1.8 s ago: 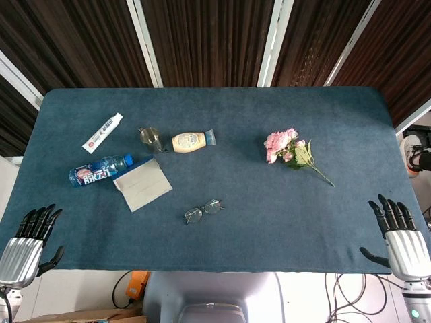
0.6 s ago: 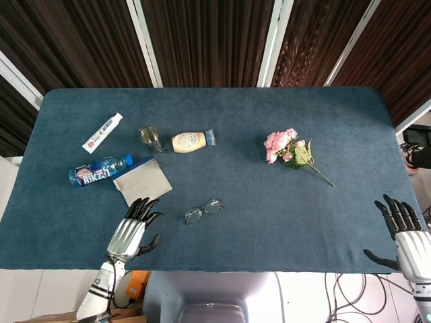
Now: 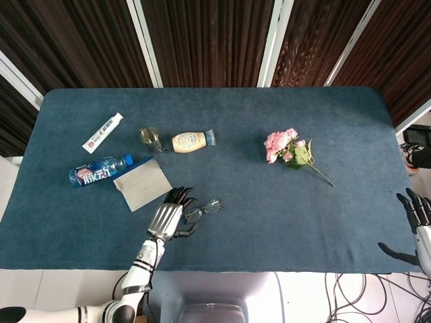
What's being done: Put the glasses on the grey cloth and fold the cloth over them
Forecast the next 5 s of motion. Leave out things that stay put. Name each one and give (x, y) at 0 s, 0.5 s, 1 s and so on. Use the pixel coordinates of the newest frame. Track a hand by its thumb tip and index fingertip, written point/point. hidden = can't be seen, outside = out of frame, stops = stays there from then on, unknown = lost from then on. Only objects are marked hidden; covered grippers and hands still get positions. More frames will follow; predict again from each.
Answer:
wire-rimmed glasses: (204, 211) (204, 211) (204, 211) (205, 221) (205, 221) (204, 222) (205, 223) (196, 210) (173, 189) (151, 177) (143, 176)
left robot hand: (197, 223)/(197, 201) (205, 217)/(205, 196) (207, 219)/(205, 200) (207, 232)/(205, 213) (205, 227)/(204, 212) (204, 222)/(203, 212) (205, 222)/(205, 213) (195, 210)/(194, 201) (171, 190)/(169, 182) (150, 178)/(148, 171) (142, 176)/(139, 169)
right robot hand: (378, 244)/(397, 194) (385, 243)/(407, 193) (389, 244)/(412, 194) (389, 244)/(414, 193) (389, 244)/(413, 194) (389, 245)/(413, 194) (389, 245)/(413, 194) (388, 245)/(411, 195) (386, 245)/(408, 195) stops

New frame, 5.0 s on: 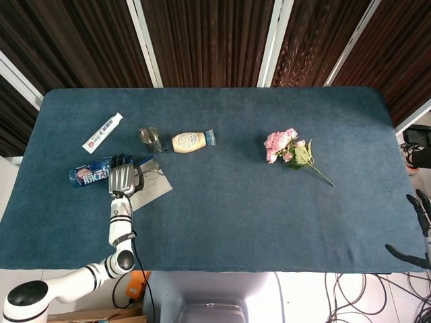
left robot hand: (142, 176)/(139, 169) (139, 176)/(137, 169) (139, 175)/(137, 168) (150, 177)/(145, 155) (159, 179)/(152, 148) (154, 180)/(149, 148) (147, 177)/(141, 146) (163, 189)/(161, 164) (161, 202)/(163, 179) (155, 208)/(159, 183) (152, 208)/(155, 183)
right robot hand: (385, 245)/(407, 195) (385, 246)/(405, 196) (385, 247)/(404, 197) (384, 248)/(404, 198) (385, 248)/(405, 198) (385, 248)/(405, 198) (385, 248)/(405, 198) (382, 250)/(401, 199) stops

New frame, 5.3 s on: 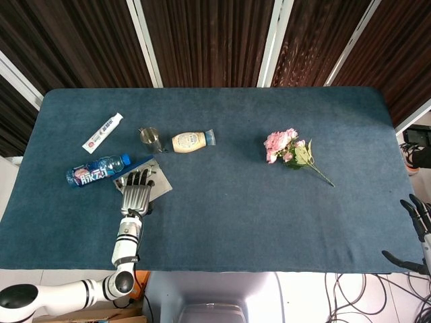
blue folding case with grey cloth lining: (141, 183) (140, 182) (137, 179) (135, 176) (136, 177) (137, 182) (137, 184) (137, 182) stops
left robot hand: (151, 207)/(154, 183) (148, 206)/(151, 183) (144, 204)/(146, 181) (141, 199)/(143, 179) (141, 198)/(143, 178) (140, 196)/(142, 177) (139, 192)/(139, 172) (138, 188)/(140, 165) (141, 181)/(140, 160) (145, 174)/(143, 147) (152, 191)/(149, 159)

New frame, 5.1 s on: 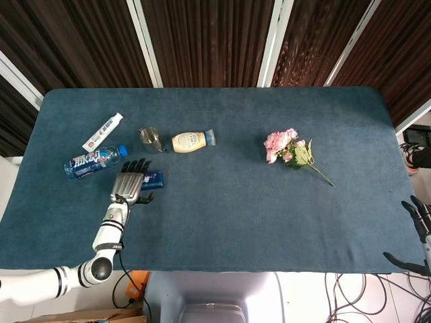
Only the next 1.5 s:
left robot hand: (153, 193)/(150, 161) (148, 190)/(144, 166) (147, 191)/(145, 167) (142, 198)/(143, 164)

